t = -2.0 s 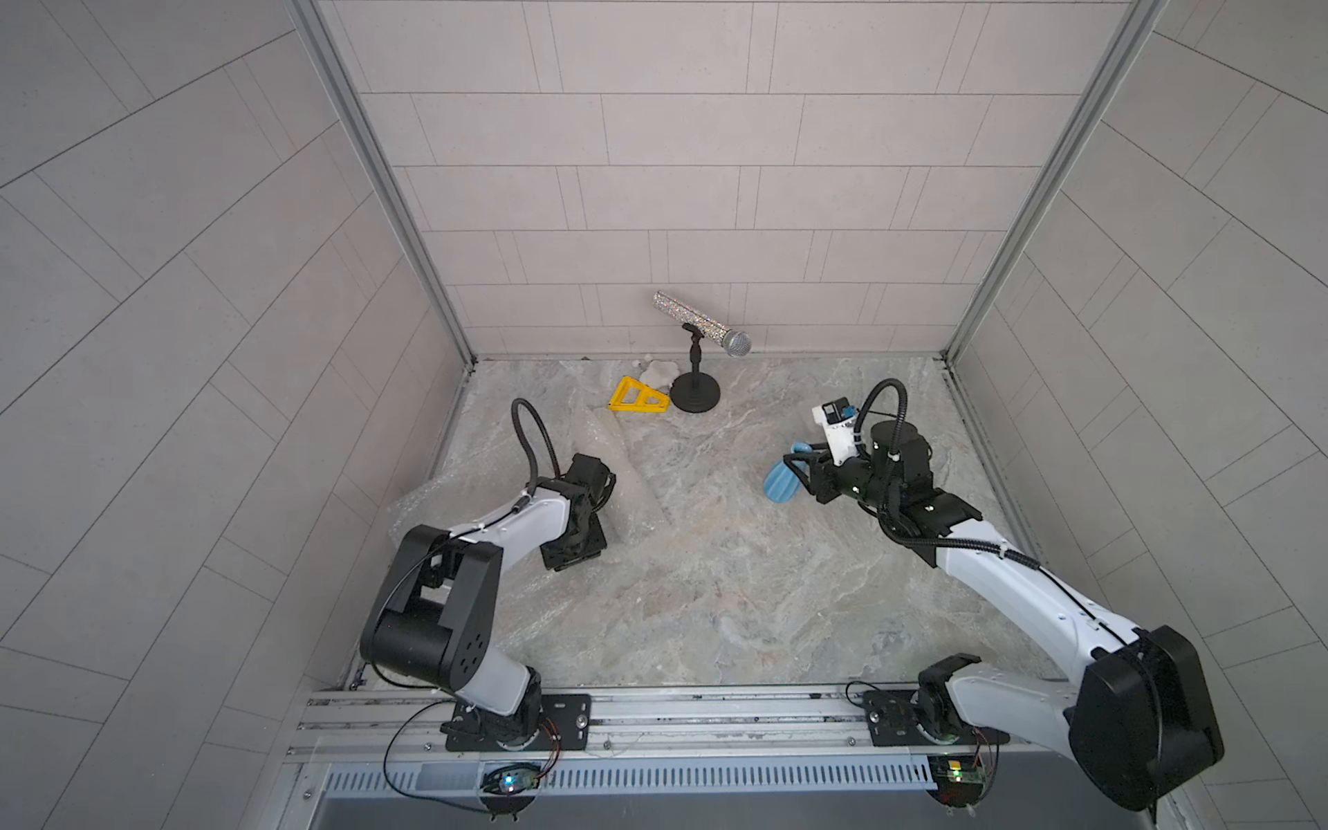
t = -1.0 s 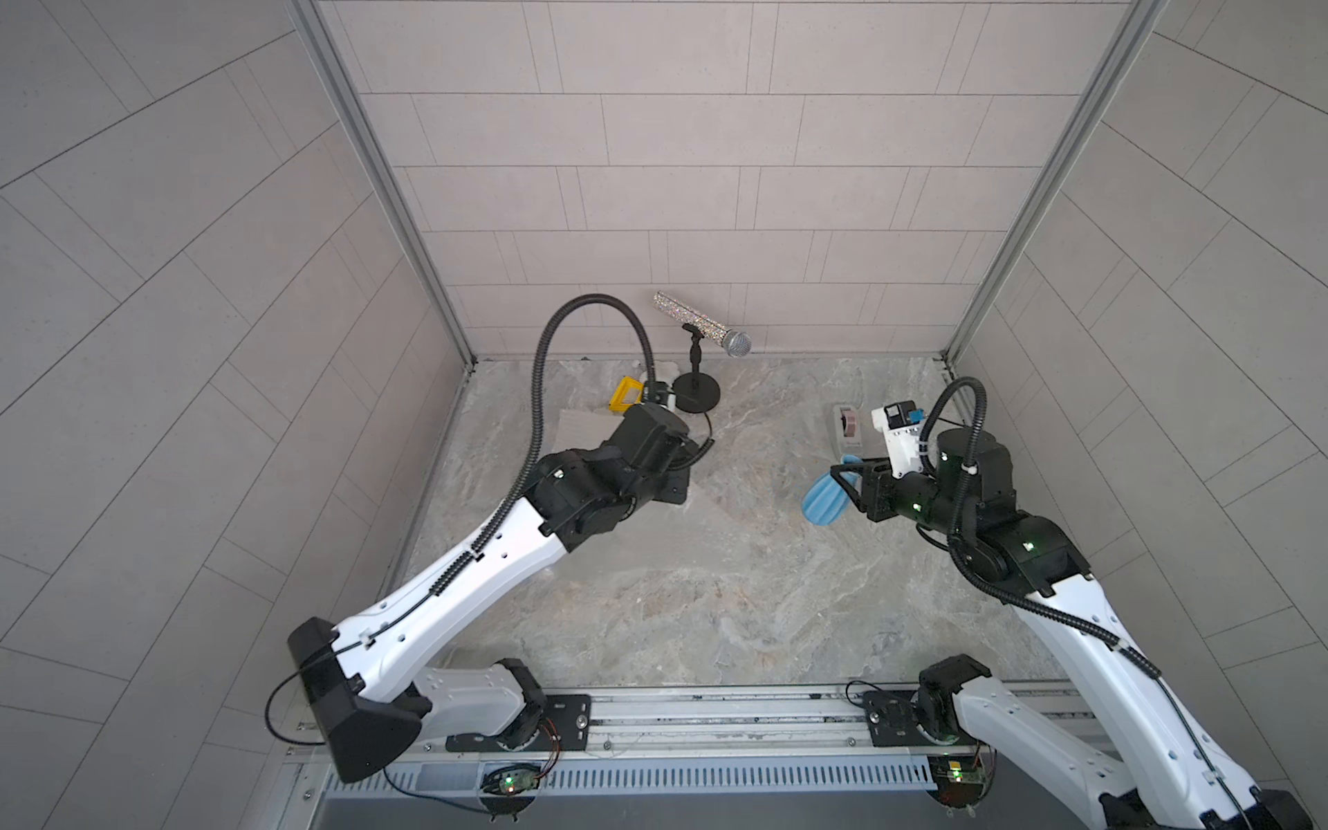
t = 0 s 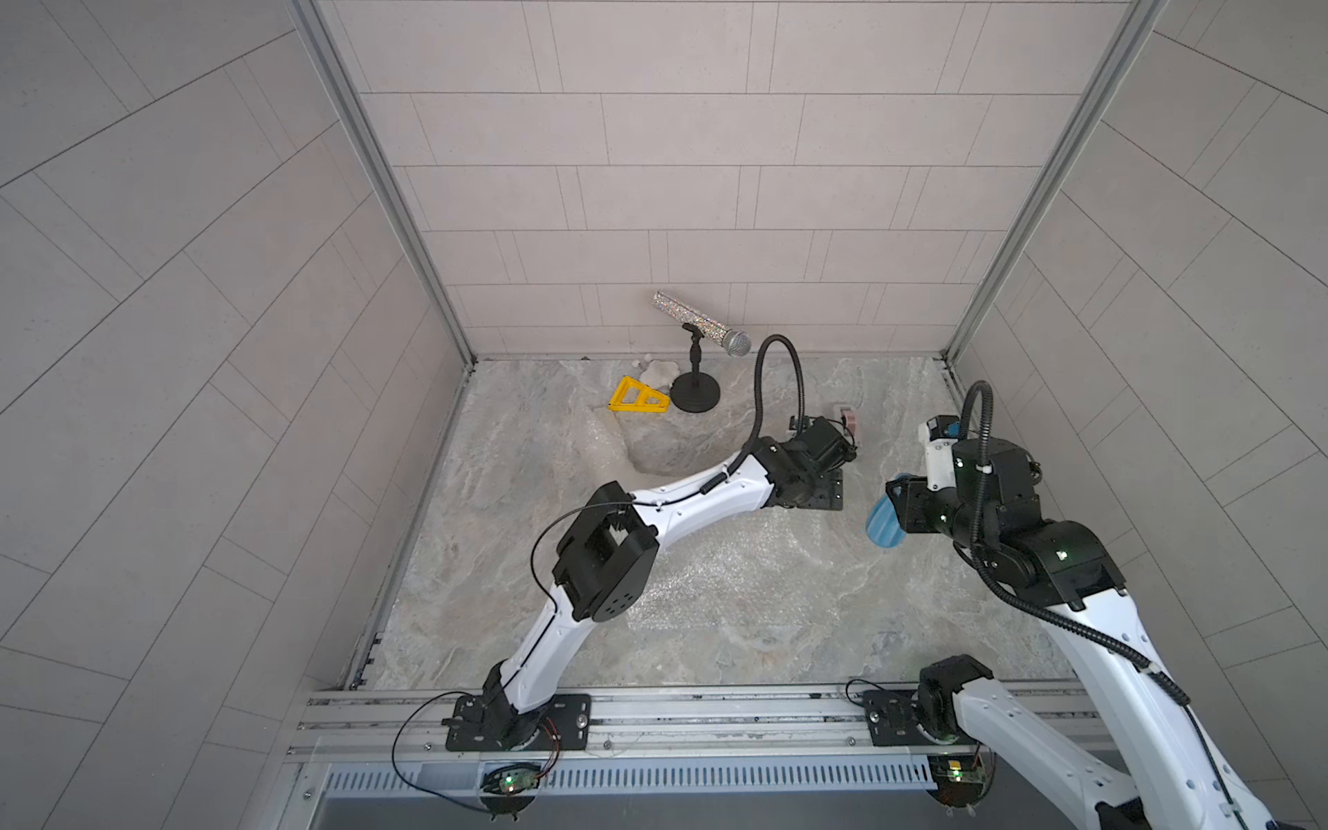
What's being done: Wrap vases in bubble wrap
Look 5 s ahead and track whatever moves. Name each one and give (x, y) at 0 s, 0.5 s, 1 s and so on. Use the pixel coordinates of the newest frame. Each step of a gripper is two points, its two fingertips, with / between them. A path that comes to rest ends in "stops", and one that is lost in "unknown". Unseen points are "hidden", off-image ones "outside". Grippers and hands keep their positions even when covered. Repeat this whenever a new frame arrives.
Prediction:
blue ribbed vase: (892, 517) (828, 554) (791, 576) (787, 569) (789, 562) (789, 562) (789, 562) (847, 554) (835, 553) (826, 554) (819, 554)
clear bubble wrap sheet: (710, 556) (697, 564) (697, 564) (703, 562) (701, 560) (701, 560) (704, 558) (755, 550) (761, 560) (769, 563) (777, 558)
left gripper: (824, 504)/(836, 500) (753, 521)/(759, 500) (745, 555)/(751, 531) (757, 568)/(763, 545) (782, 567)/(788, 544) (791, 569)/(797, 546) (799, 558)/(805, 535) (828, 554)/(834, 531) (813, 570)/(819, 549) (796, 578)/(802, 560) (769, 569)/(775, 554)
right gripper: (888, 488)/(907, 488) (818, 525)/(836, 523) (780, 542)/(800, 542) (780, 537)/(799, 534) (812, 538)/(816, 523) (813, 564)/(816, 544) (822, 562)/(824, 542) (867, 548)/(874, 529) (854, 543)/(862, 526) (827, 538)/(836, 525) (796, 540)/(802, 527)

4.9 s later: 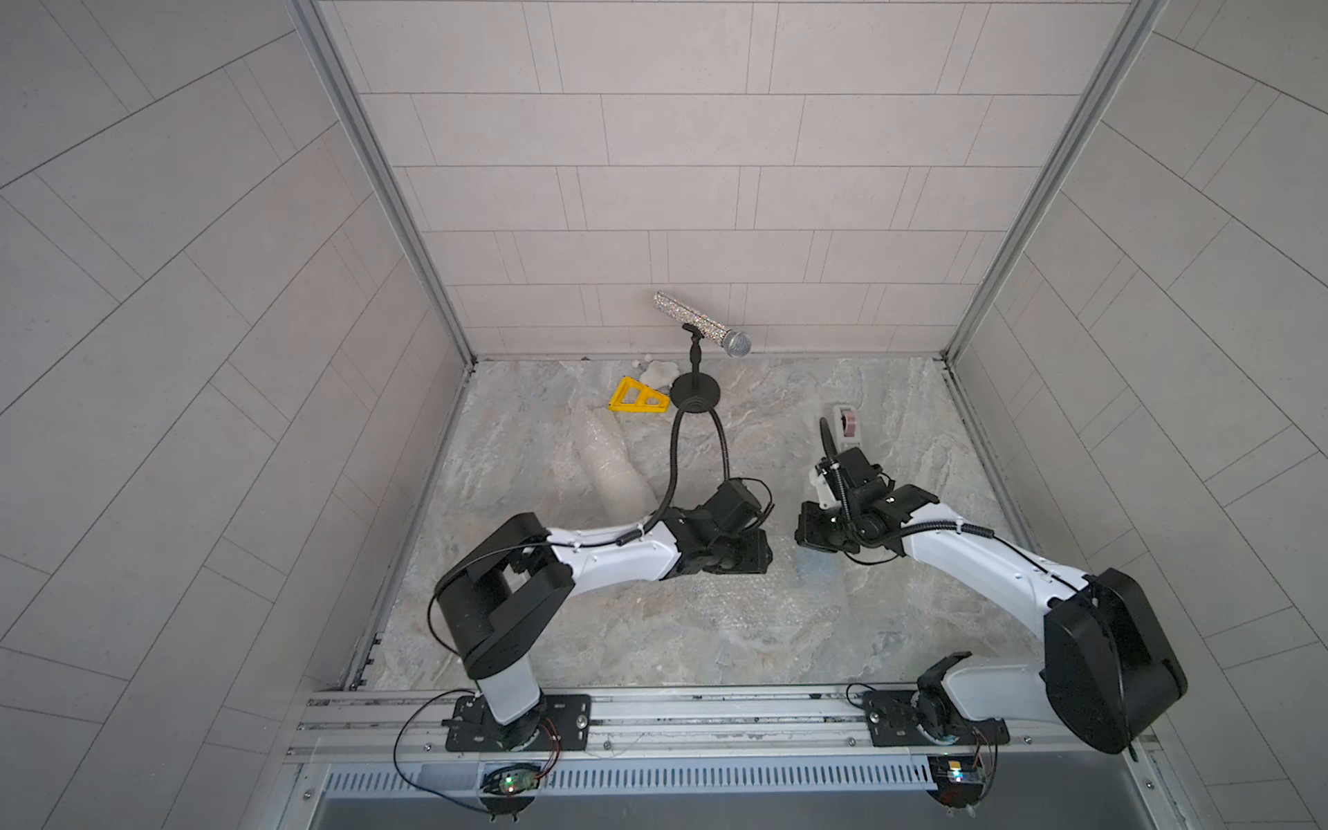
blue ribbed vase: (820, 554) (816, 552) (813, 552) (807, 552) (800, 552) (794, 552) stops
left gripper: (766, 569)/(772, 554) (788, 569)/(794, 556) (793, 587)/(799, 577) (780, 597)/(786, 586) (777, 598)/(784, 588) (778, 596)/(784, 586) (779, 566)/(783, 552) (785, 550)/(787, 531) stops

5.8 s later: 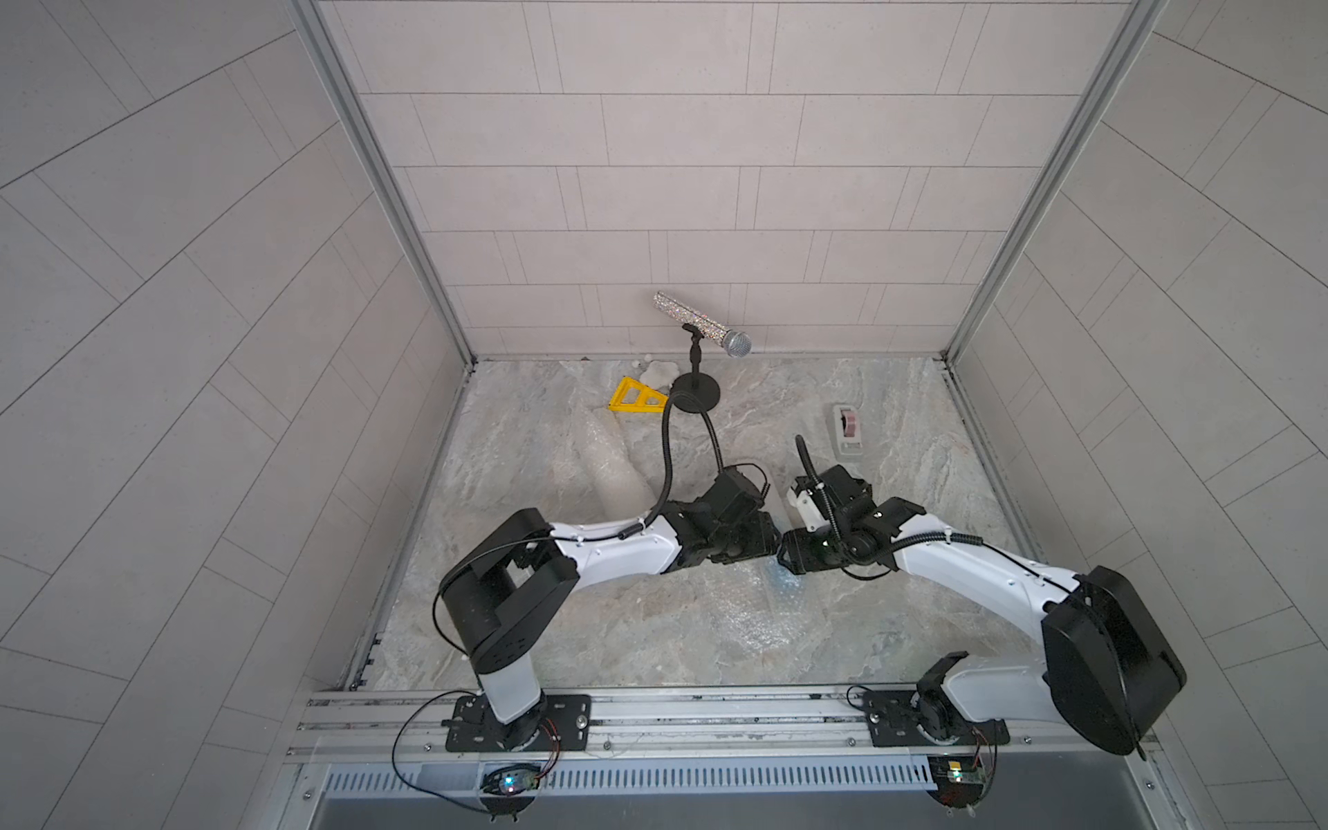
blue ribbed vase: (780, 560) (779, 556) (773, 557) (769, 561) (765, 564) (754, 569) (742, 575) (736, 574) (736, 572) (743, 565) (748, 556)
clear bubble wrap sheet: (761, 558) (764, 558) (764, 559) (763, 562) (759, 566) (750, 568) (740, 571) (736, 573) (736, 572) (741, 565) (746, 556)
left gripper: (776, 554)/(778, 535) (767, 567)/(770, 549) (752, 578)/(754, 554) (754, 574)/(754, 550) (763, 564)/(764, 545) (748, 579)/(750, 560) (727, 598)/(729, 577) (721, 602)/(723, 580) (718, 602)/(720, 582) (723, 584)/(725, 563) (735, 554)/(739, 533)
right gripper: (776, 558)/(782, 546) (781, 557)/(786, 544) (784, 554)/(790, 541) (772, 564)/(778, 549) (768, 566)/(774, 552) (761, 571)/(767, 557) (749, 580)/(755, 566) (732, 593)/(738, 579) (733, 593)/(739, 578) (739, 586)/(745, 572) (738, 569)/(745, 557)

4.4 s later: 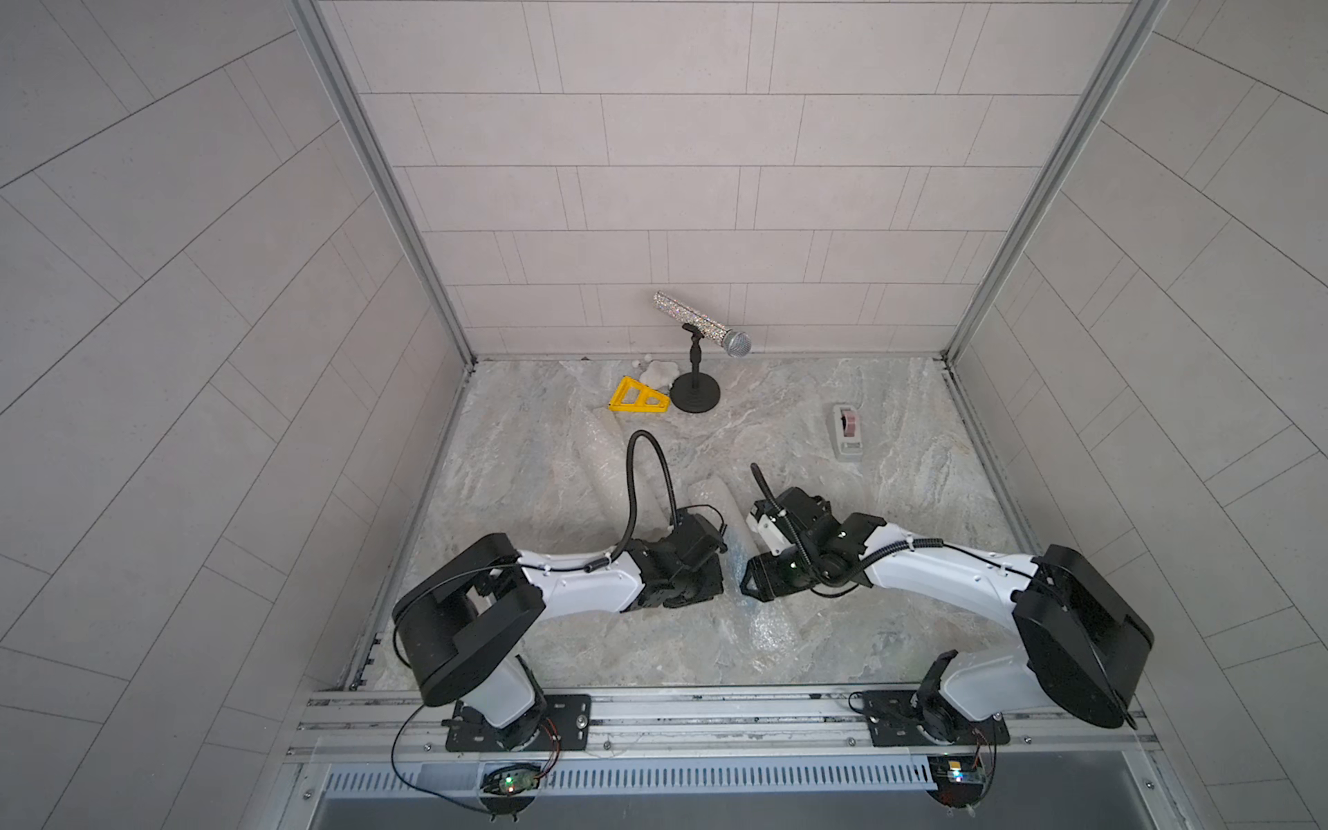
blue ribbed vase: (743, 569) (745, 556) (755, 556) (775, 553) (784, 551) stops
clear bubble wrap sheet: (741, 569) (743, 556) (753, 554) (773, 549) (782, 547) stops
left gripper: (720, 593)/(722, 573) (730, 556)/(733, 535) (749, 550)/(755, 527) (770, 548)/(777, 525) (782, 549)/(789, 527) (789, 553)/(795, 532) (797, 554)/(803, 534) (801, 556)/(802, 535) (801, 561)/(796, 535) (793, 567)/(792, 540) (777, 564)/(775, 537)
right gripper: (741, 591)/(747, 577) (735, 573)/(741, 560) (747, 560)/(755, 550) (773, 557)/(780, 548) (793, 540)/(800, 530) (798, 526)/(806, 513) (801, 527)/(807, 513) (797, 526)/(804, 513) (790, 524)/(798, 514) stops

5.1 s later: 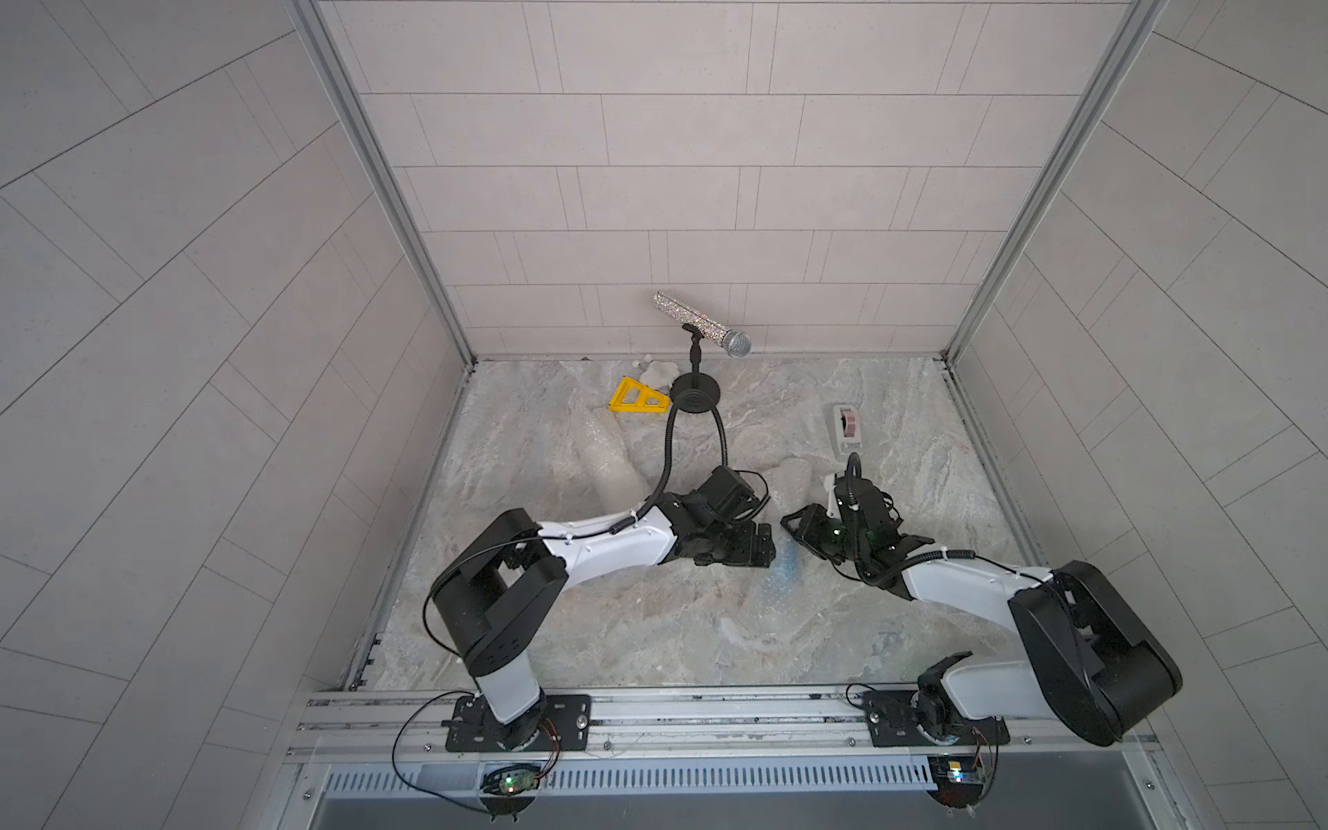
blue ribbed vase: (786, 552) (788, 545) (785, 542) (779, 539) (769, 537) (766, 536) (763, 535) stops
clear bubble wrap sheet: (786, 546) (786, 541) (784, 539) (779, 537) (771, 534) (768, 533) (765, 532) stops
left gripper: (772, 562)/(770, 535) (796, 569)/(791, 541) (789, 580)/(789, 551) (768, 588)/(777, 561) (762, 585)/(774, 557) (764, 572)/(771, 543) (757, 570)/(761, 543) (749, 573)/(749, 548) stops
right gripper: (780, 523)/(789, 515) (787, 526)/(795, 518) (789, 528)/(798, 519) (790, 529)/(798, 519) (780, 532)/(788, 524) (776, 533)/(785, 525) (779, 522)/(786, 514) (782, 508)/(789, 500) (849, 436)/(855, 427) (847, 432)/(844, 417) (851, 440)/(840, 421)

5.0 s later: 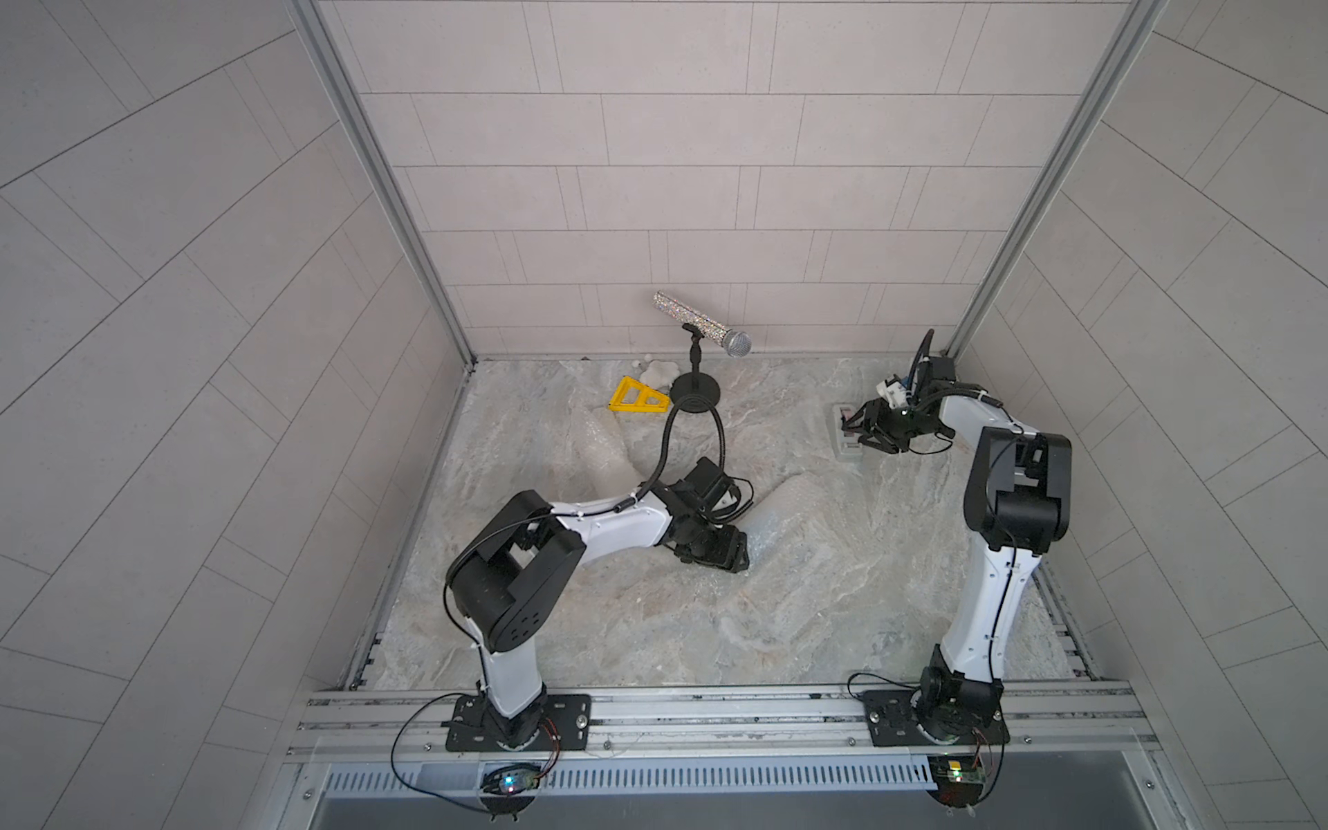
right gripper: (851, 440)/(840, 421) (847, 438)/(839, 423) (848, 437)/(843, 425) (847, 436)/(847, 430) (850, 435)/(850, 430) (853, 436)/(853, 432) (853, 448)/(853, 444) (857, 450)/(857, 446) (858, 456)/(851, 443) (859, 463)/(844, 440) (849, 465)/(836, 444)

